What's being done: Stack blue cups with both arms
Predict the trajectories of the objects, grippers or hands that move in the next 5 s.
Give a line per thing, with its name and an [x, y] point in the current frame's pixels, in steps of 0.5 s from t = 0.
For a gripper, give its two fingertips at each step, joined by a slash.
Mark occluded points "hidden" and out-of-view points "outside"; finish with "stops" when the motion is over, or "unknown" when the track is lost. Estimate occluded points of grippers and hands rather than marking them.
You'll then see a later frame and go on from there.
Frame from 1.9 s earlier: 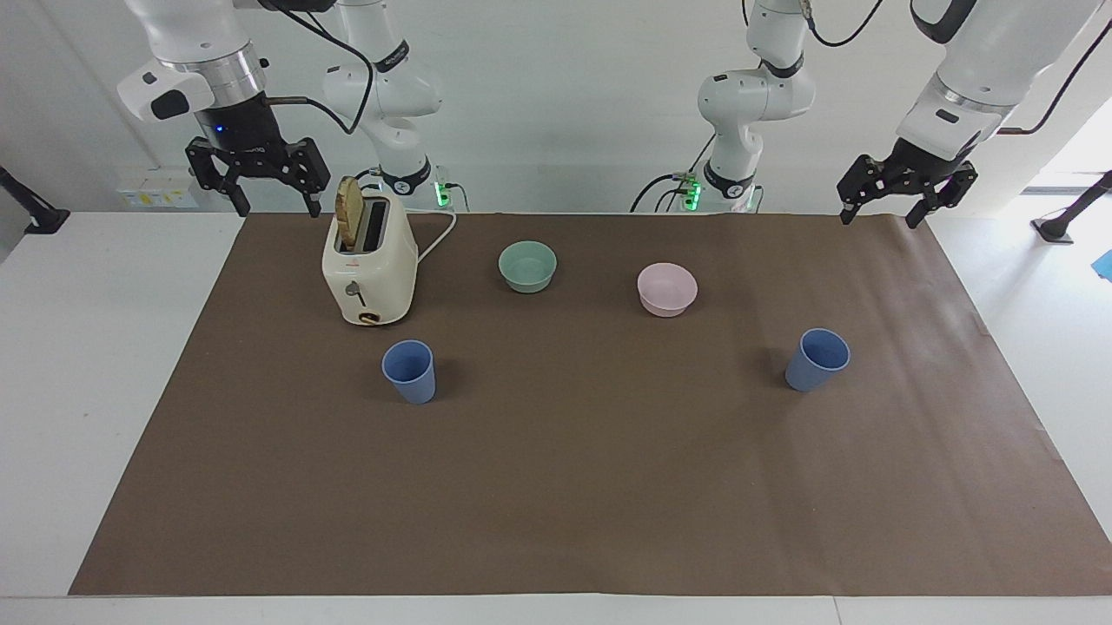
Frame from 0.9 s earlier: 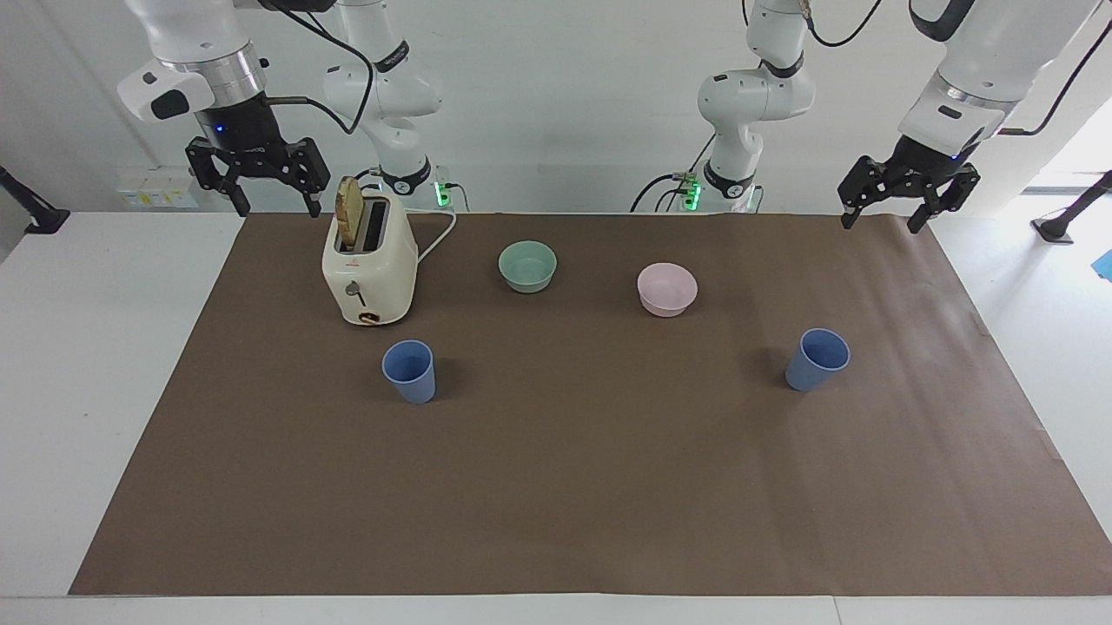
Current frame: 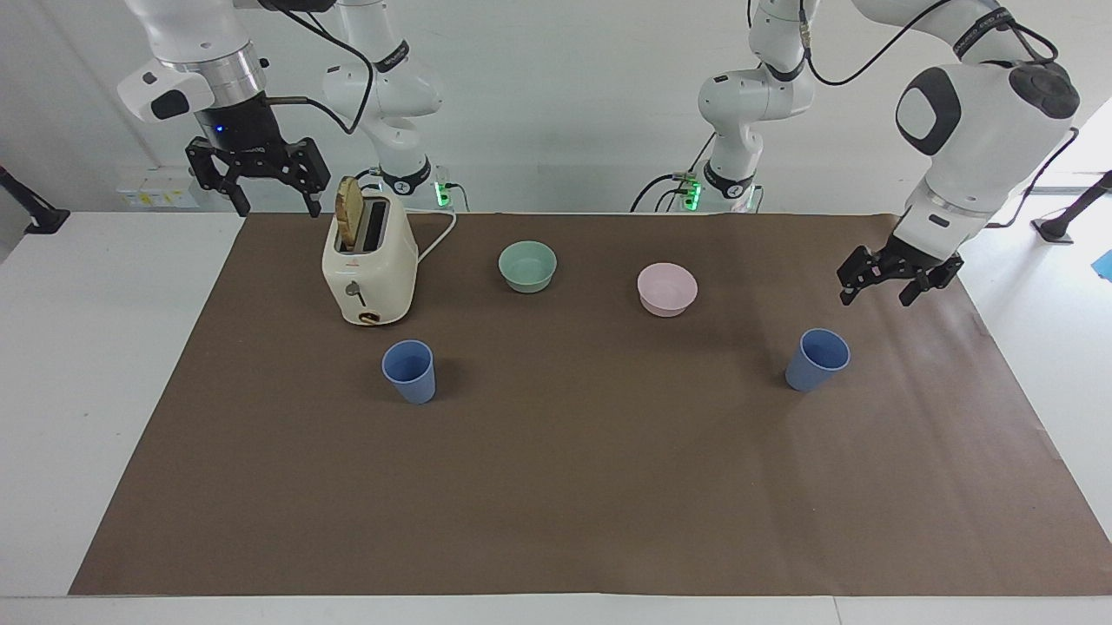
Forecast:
blue cup: [817, 359] [817, 359] [817, 361] [818, 365] [780, 367] [658, 355] [609, 357] stops
robot's left gripper: [854, 325]/[906, 323] [826, 354]/[872, 352] [830, 360]/[850, 359] [845, 370]/[847, 370] [759, 363]/[761, 362] [641, 345]/[643, 344] [626, 361]/[628, 361] [625, 369]/[662, 363] [708, 356]/[761, 352] [773, 313]/[831, 316] [805, 264]/[867, 269]
robot's right gripper: [248, 213]/[314, 214] [248, 213]/[314, 214] [248, 213]/[314, 214] [248, 213]/[314, 214] [248, 213]/[314, 214] [248, 213]/[314, 214] [248, 213]/[314, 214] [248, 213]/[314, 214] [248, 213]/[314, 214] [252, 214]/[317, 215] [276, 275]/[337, 274]

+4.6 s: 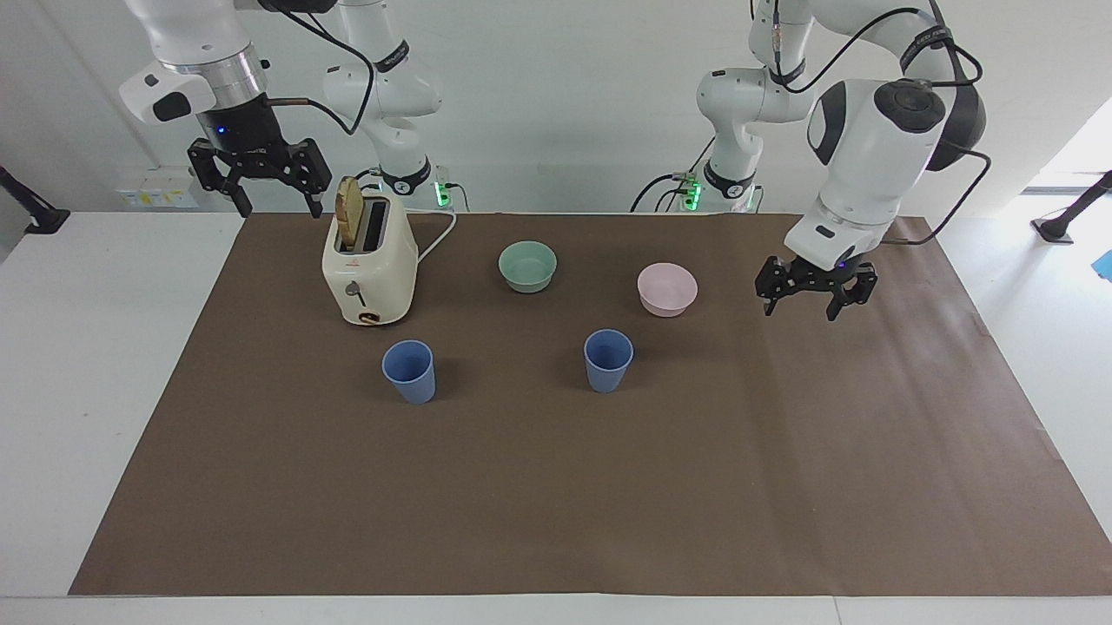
blue cup: [410, 371] [410, 371] [410, 371] [410, 371] [410, 371] [411, 370] [418, 356] [434, 340] [484, 327] [563, 302] [600, 303]
robot's left gripper: [784, 303]/[842, 307] [810, 255]/[872, 261] [828, 223]/[892, 229] [831, 217]/[895, 222] stops
robot's right gripper: [257, 218]/[321, 218] [283, 292]/[342, 292] [318, 343]/[375, 341] [338, 352]/[390, 349] [353, 363]/[404, 360] [368, 367]/[395, 365] [383, 365]/[386, 365] [404, 335]/[407, 335] [491, 309]/[494, 309] [559, 287]/[562, 287] [582, 307]/[586, 307]

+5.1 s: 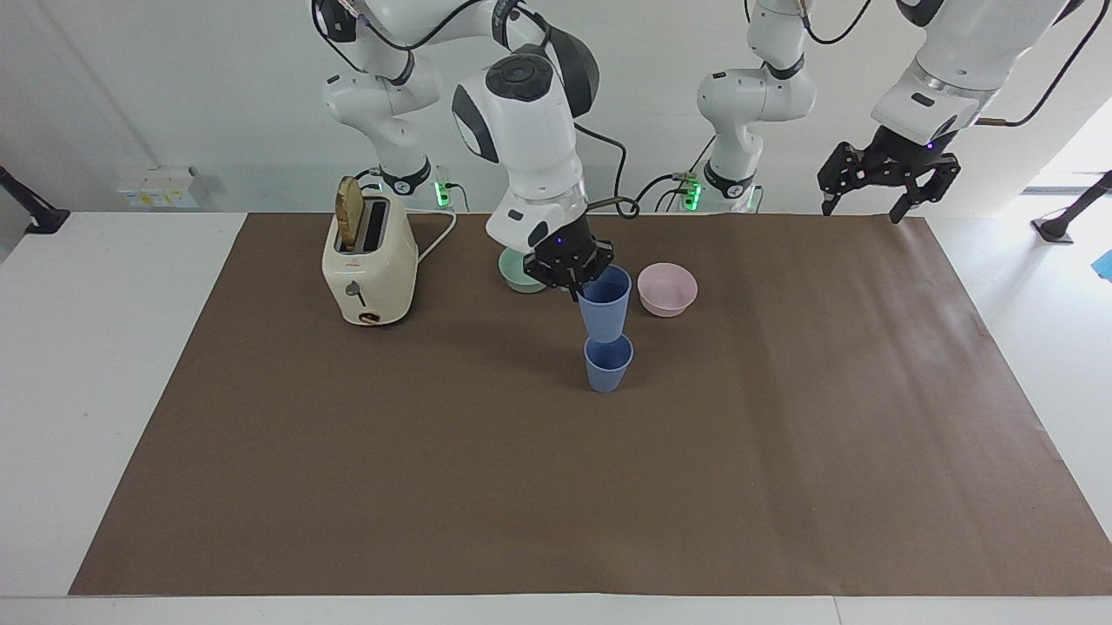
blue cup: [605, 304] [610, 328] [608, 338] [613, 356] stops
robot's right gripper: [583, 311]/[586, 310] [582, 323]/[585, 323] [583, 335]/[585, 335] [574, 338]/[594, 335] [539, 345]/[589, 340] [443, 337]/[502, 334] [313, 302]/[379, 296] [271, 245]/[341, 242] [281, 216]/[350, 213] stops

